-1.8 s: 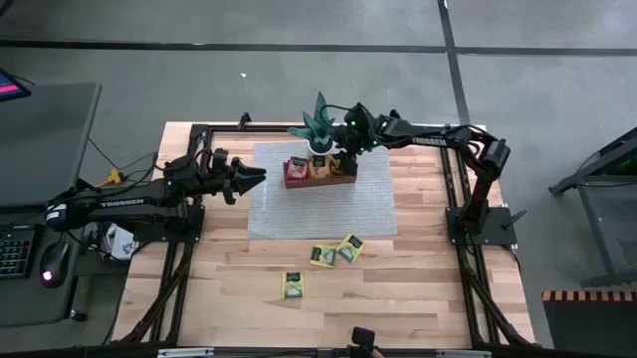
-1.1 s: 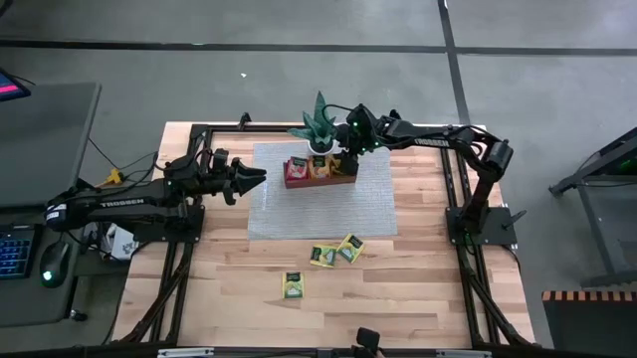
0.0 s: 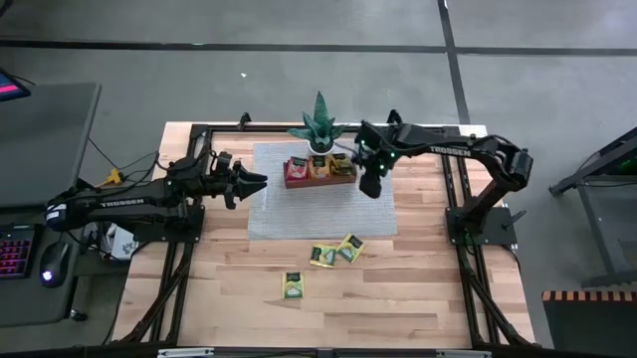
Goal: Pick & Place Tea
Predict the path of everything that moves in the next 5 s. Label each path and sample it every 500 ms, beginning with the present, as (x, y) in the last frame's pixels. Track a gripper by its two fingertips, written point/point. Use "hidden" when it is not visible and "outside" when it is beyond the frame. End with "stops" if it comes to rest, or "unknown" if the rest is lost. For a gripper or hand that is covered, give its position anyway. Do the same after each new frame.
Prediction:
green tea packet: (350, 248) (350, 248) (350, 248) (351, 248) (351, 248) (351, 249) (349, 250) (349, 248) (350, 244) (351, 239) (351, 220)
robot's left gripper: (267, 178)/(267, 184) (268, 189)/(266, 195) (266, 201)/(263, 207) (266, 203)/(262, 210) (267, 201)/(264, 207) (267, 198)/(265, 204) stops
robot's right gripper: (359, 186)/(362, 178) (354, 227)/(359, 219) (351, 247)/(356, 239) (357, 250)/(356, 239) (363, 250)/(359, 240) (363, 250)/(359, 239) (361, 254)/(357, 244) (357, 251)/(356, 246) (357, 249)/(356, 249) (351, 240)/(351, 240) (352, 205)/(352, 205)

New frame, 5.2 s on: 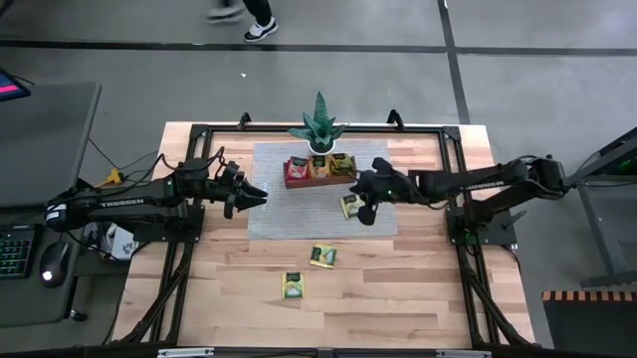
green tea packet: (351, 206) (350, 207) (351, 206) (352, 204) (350, 202) (350, 202) (348, 197) (337, 188) (327, 178) (321, 171) (320, 168)
robot's left gripper: (267, 195)/(266, 201) (268, 195)/(266, 200) (267, 196)/(266, 201) (267, 197)/(266, 202) (267, 196)/(266, 201) (267, 196)/(266, 201) (267, 192)/(267, 197) (275, 180)/(275, 183) (299, 180)/(298, 185) (312, 173)/(312, 181) (314, 170)/(314, 178)
robot's right gripper: (349, 192)/(349, 192) (349, 204)/(349, 202) (352, 212)/(352, 200) (357, 215)/(357, 202) (357, 215)/(357, 203) (357, 211)/(358, 209) (354, 204)/(354, 204) (340, 191)/(340, 191) (329, 180)/(329, 180) (323, 173)/(323, 173) (324, 170)/(324, 170)

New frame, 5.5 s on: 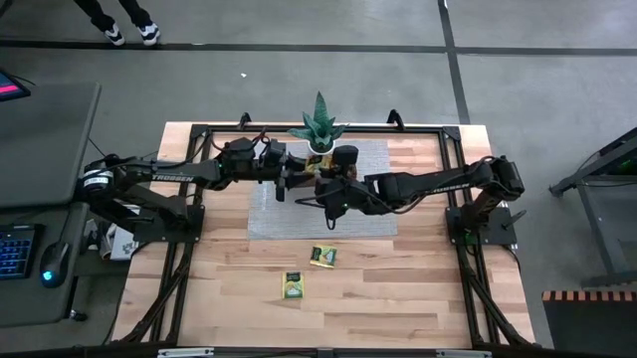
green tea packet: (320, 164) (320, 163) (320, 165) (318, 171) (316, 177) (316, 181) (315, 183) (315, 184) (318, 179) (327, 174) (339, 172)
robot's left gripper: (315, 167)/(315, 175) (315, 170)/(315, 171) (314, 173)/(314, 173) (312, 188)/(312, 188) (312, 188)/(312, 188) (312, 189)/(312, 189) (312, 189)/(312, 189) (311, 191)/(311, 191) (312, 185)/(312, 188) (305, 185)/(307, 197) (298, 182)/(301, 193)
robot's right gripper: (320, 171)/(320, 171) (321, 171)/(321, 170) (322, 176)/(324, 168) (334, 172)/(333, 164) (323, 180)/(323, 170) (317, 181)/(317, 170) (313, 187)/(312, 178) (313, 183)/(312, 178) (312, 177)/(312, 177) (329, 166)/(329, 166) (337, 175)/(337, 175)

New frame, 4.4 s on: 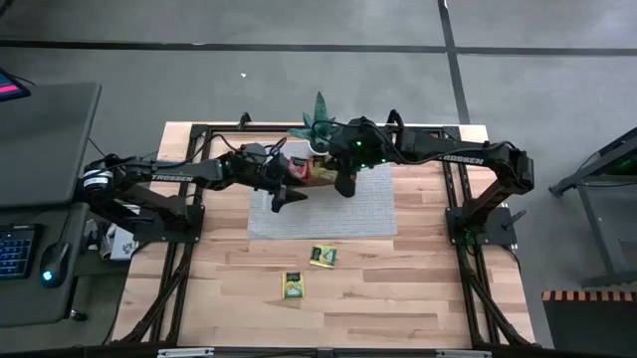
green tea packet: (324, 174) (338, 173) (340, 170) (340, 168) (340, 166) (339, 165) (339, 165) (339, 165) (339, 165) hidden (341, 163)
robot's left gripper: (308, 184)/(309, 196) (299, 183)/(301, 194) (298, 184)/(301, 195) (298, 184)/(301, 194) (299, 184)/(301, 194) (299, 184)/(301, 193) (298, 184)/(301, 193) (298, 184)/(301, 194) (297, 186)/(300, 196) (282, 196)/(284, 206) (283, 216)/(282, 228)
robot's right gripper: (322, 166)/(322, 166) (338, 176)/(338, 176) (339, 170)/(339, 170) (342, 160)/(342, 160) (339, 166)/(339, 166) (341, 166)/(341, 166) (337, 162)/(337, 159) (335, 169)/(335, 161) (330, 178)/(331, 169) (328, 218)/(327, 208) (324, 243)/(326, 233)

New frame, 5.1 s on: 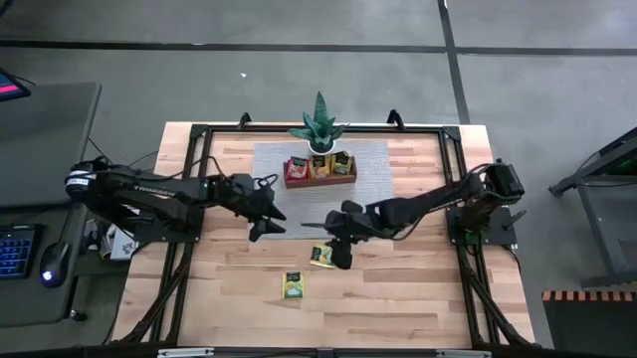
robot's left gripper: (286, 220)/(285, 231) (292, 236)/(294, 247) (299, 247)/(303, 256) (302, 247)/(306, 256) (302, 246)/(306, 255) (301, 247)/(307, 252) (301, 254)/(310, 256) (308, 259)/(318, 262) (310, 260)/(311, 261) (310, 261)/(310, 261) (316, 258)/(316, 258)
robot's right gripper: (325, 245)/(327, 235) (330, 263)/(332, 253) (331, 264)/(333, 254) (329, 265)/(331, 253) (328, 267)/(331, 254) (325, 267)/(328, 255) (324, 267)/(327, 254) (322, 267)/(325, 255) (322, 268)/(325, 255) (324, 266)/(326, 252) (321, 250)/(324, 237)

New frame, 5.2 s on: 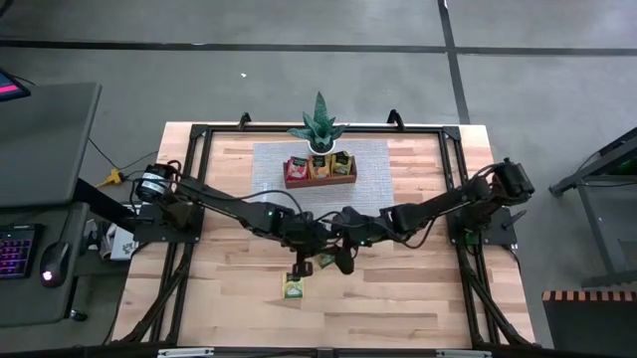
green tea packet: (325, 258) (325, 257) (326, 256) (327, 256) (327, 257) (328, 257) (329, 251) (333, 225) (340, 185) (345, 165) (341, 166)
robot's left gripper: (319, 254)/(319, 254) (319, 252)/(319, 252) (320, 252)/(320, 252) (322, 251)/(322, 251) (322, 252)/(322, 252) (322, 252)/(322, 253) (316, 240)/(317, 252) (293, 217)/(296, 231) (279, 215)/(283, 227) (280, 222)/(281, 233) (280, 222)/(281, 233)
robot's right gripper: (320, 251)/(323, 238) (321, 252)/(323, 239) (321, 250)/(323, 242) (322, 248)/(322, 244) (323, 249)/(323, 249) (323, 249)/(323, 249) (326, 246)/(326, 246) (329, 222)/(329, 222) (339, 178)/(339, 178) (352, 155)/(352, 155) (340, 156)/(340, 156)

